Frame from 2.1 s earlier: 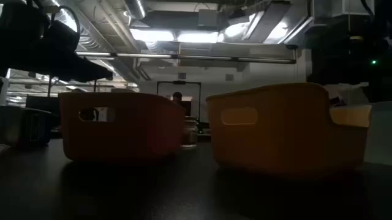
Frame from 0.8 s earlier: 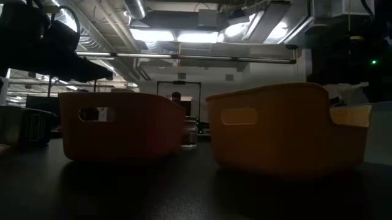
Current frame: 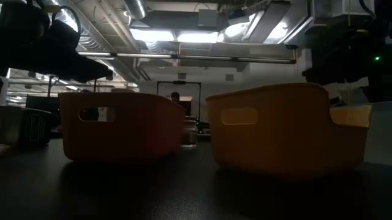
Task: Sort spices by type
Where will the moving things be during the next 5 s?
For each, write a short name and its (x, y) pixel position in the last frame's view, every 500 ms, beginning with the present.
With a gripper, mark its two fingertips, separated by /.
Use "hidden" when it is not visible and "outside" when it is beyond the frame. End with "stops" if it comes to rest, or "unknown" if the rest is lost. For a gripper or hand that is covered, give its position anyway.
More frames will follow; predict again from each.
dark rectangular spice tin: hidden hidden hidden hidden hidden hidden hidden hidden hidden (269, 64) (293, 53)
robot's right gripper: (301, 69)/(307, 72) (301, 68)/(305, 71) (305, 40)/(301, 51) (297, 41)/(293, 46) (274, 69)/(267, 64) (261, 102)/(249, 95) (261, 118)/(247, 111) (258, 119)/(251, 115) (255, 91)/(248, 90) (284, 45)/(275, 56) (310, 45)/(294, 56)

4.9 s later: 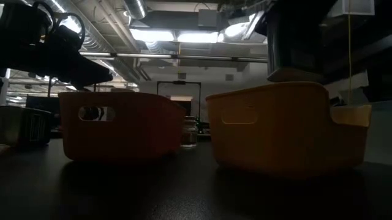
yellow plastic bin: (288, 130) (288, 130) (288, 130) (282, 130) (268, 130) (257, 130) stops
dark rectangular spice tin: (295, 48) (289, 67) (283, 81) (279, 89) (266, 95) (256, 101) (262, 111) (259, 120) stops
robot's left gripper: (112, 78)/(108, 73) (112, 78)/(109, 73) (112, 78)/(109, 73) (112, 78)/(109, 73) (112, 78)/(109, 73) (112, 78)/(108, 74) (112, 78)/(108, 74) (112, 78)/(108, 74) (113, 74)/(110, 67) (113, 73)/(110, 64) (112, 77)/(109, 69)
robot's right gripper: (305, 37)/(291, 49) (308, 54)/(289, 65) (294, 66)/(276, 76) (290, 75)/(272, 83) (274, 85)/(259, 89) (263, 91)/(250, 93) (270, 100)/(256, 102) (269, 99)/(250, 101) (265, 97)/(247, 99) (259, 88)/(242, 88) (215, 79)/(206, 77)

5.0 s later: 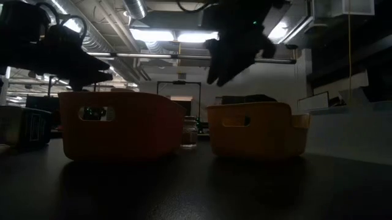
robot's right gripper: (215, 79)/(206, 77) (190, 106)/(188, 104) (185, 111)/(185, 111) (182, 120)/(182, 119) (182, 118)/(182, 117) (185, 118)/(185, 116) (186, 117)/(187, 114) (186, 117)/(187, 114) (187, 117)/(188, 114) (186, 118)/(188, 115) (194, 122)/(195, 118)

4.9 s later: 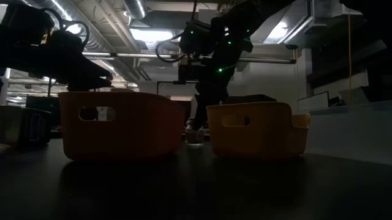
small glass spice jar: (195, 132) (195, 132) (195, 131) (214, 104) (251, 72) (294, 62) (338, 82) hidden hidden hidden hidden
robot's right gripper: (194, 122)/(195, 118) (192, 127)/(193, 124) (195, 126)/(195, 123) (214, 95)/(214, 95) (250, 64)/(251, 67) (292, 54)/(296, 56) (334, 97)/(341, 96) (332, 126)/(340, 124) (331, 126)/(341, 124) (327, 117)/(338, 115) (328, 100)/(340, 99)

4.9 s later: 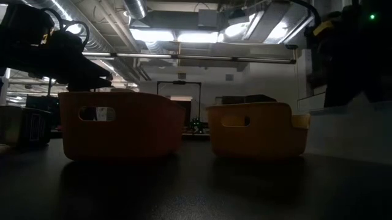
robot's right gripper: (327, 104)/(339, 102) (371, 71)/(378, 78) outside outside outside outside outside outside (385, 74)/(378, 79) outside/(386, 113) outside/(391, 131)

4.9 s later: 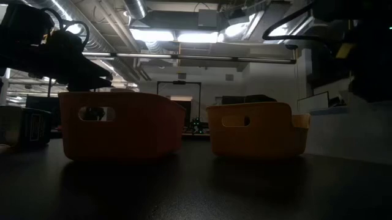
robot's left gripper: (111, 84)/(109, 76) (111, 84)/(109, 76) (111, 84)/(109, 75) (113, 75)/(111, 65) (113, 72)/(111, 63) (103, 62)/(102, 51) (116, 82)/(116, 74) (114, 89)/(107, 83) (117, 92)/(115, 87) (118, 93)/(117, 88) (124, 89)/(124, 82)
robot's right gripper: outside outside/(389, 131) outside/(386, 131) outside outside (391, 89)/(375, 90) (354, 66)/(341, 67) (350, 60)/(338, 62) (351, 60)/(339, 62) (351, 60)/(339, 62) (356, 59)/(343, 62)

